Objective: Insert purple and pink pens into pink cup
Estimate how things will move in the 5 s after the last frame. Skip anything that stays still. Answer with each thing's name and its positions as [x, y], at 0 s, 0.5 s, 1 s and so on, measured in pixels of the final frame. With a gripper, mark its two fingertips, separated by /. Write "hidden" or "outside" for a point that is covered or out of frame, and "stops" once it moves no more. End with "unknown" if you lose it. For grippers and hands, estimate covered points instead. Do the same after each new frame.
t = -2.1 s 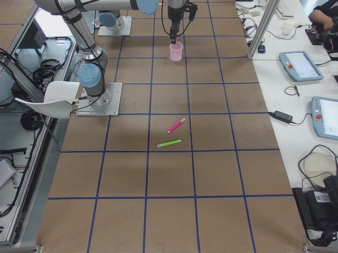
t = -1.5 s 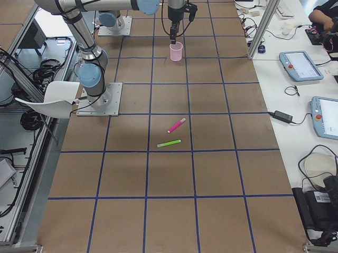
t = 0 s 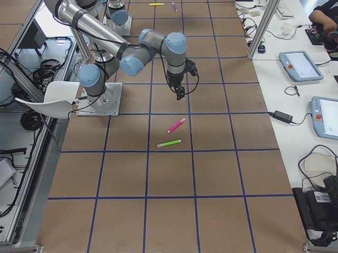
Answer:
pink pen: [176, 125] [176, 125] [176, 125] [176, 125] [176, 125] [178, 121] [181, 112] [189, 81] [190, 62] [185, 55] [180, 49]
robot's left gripper: outside outside/[173, 3] [178, 2]/[172, 6] [178, 4]/[172, 8] [182, 7]/[175, 11] [181, 9]/[175, 12] [180, 11]/[177, 12] [180, 10]/[179, 10] [182, 9]/[181, 9] stops
robot's right gripper: [172, 87]/[179, 99] [167, 109]/[178, 118] [168, 121]/[179, 130] [169, 125]/[179, 133] [170, 127]/[177, 133] [171, 129]/[174, 131] [176, 118]/[178, 119] [186, 81]/[188, 83] [185, 57]/[188, 58] [182, 44]/[184, 44] [177, 43]/[180, 43]

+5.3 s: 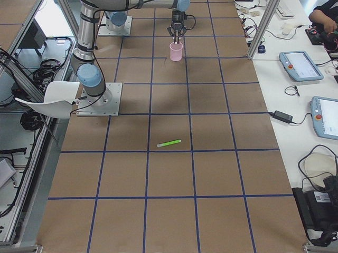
purple pen: hidden hidden hidden hidden hidden [180, 15] hidden hidden hidden [183, 36] [184, 39]
robot's left gripper: [183, 8]/[182, 9] [183, 9]/[182, 10] [184, 9]/[183, 10] [186, 8]/[185, 9] [190, 10]/[188, 11] [191, 14]/[190, 15] [191, 18]/[189, 19] [195, 18]/[195, 19] [195, 21]/[194, 23] [193, 29]/[192, 31] [193, 33]/[192, 35]
robot's right gripper: [175, 44]/[178, 44] [173, 45]/[175, 46] [171, 46]/[176, 46] [172, 39]/[185, 40] [181, 35]/[193, 41] [187, 33]/[195, 43] [190, 36]/[196, 47] [180, 35]/[179, 46] [177, 32]/[176, 43] [177, 32]/[176, 43] [176, 35]/[174, 45]

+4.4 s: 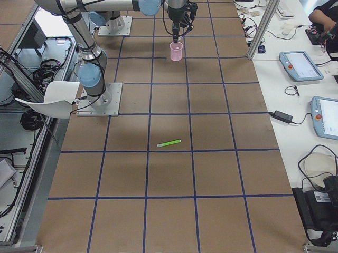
purple pen: [183, 35] [184, 38] [184, 41] [183, 41] [182, 42] [181, 42] [181, 43] [180, 45] stops
robot's left gripper: [193, 28]/[192, 30] [193, 33]/[192, 34] [192, 35]/[192, 37] [191, 38]/[190, 39] [191, 38]/[190, 41] [191, 37]/[189, 42] [191, 37]/[189, 42] [189, 39]/[187, 44] stops

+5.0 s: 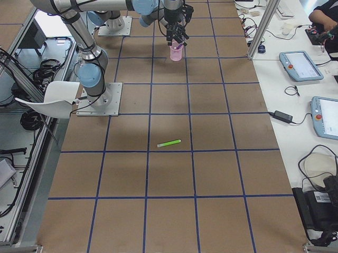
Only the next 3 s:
robot's left gripper: [188, 39]/[187, 45] [194, 33]/[193, 41] [195, 15]/[195, 22] outside/[188, 4] outside stops

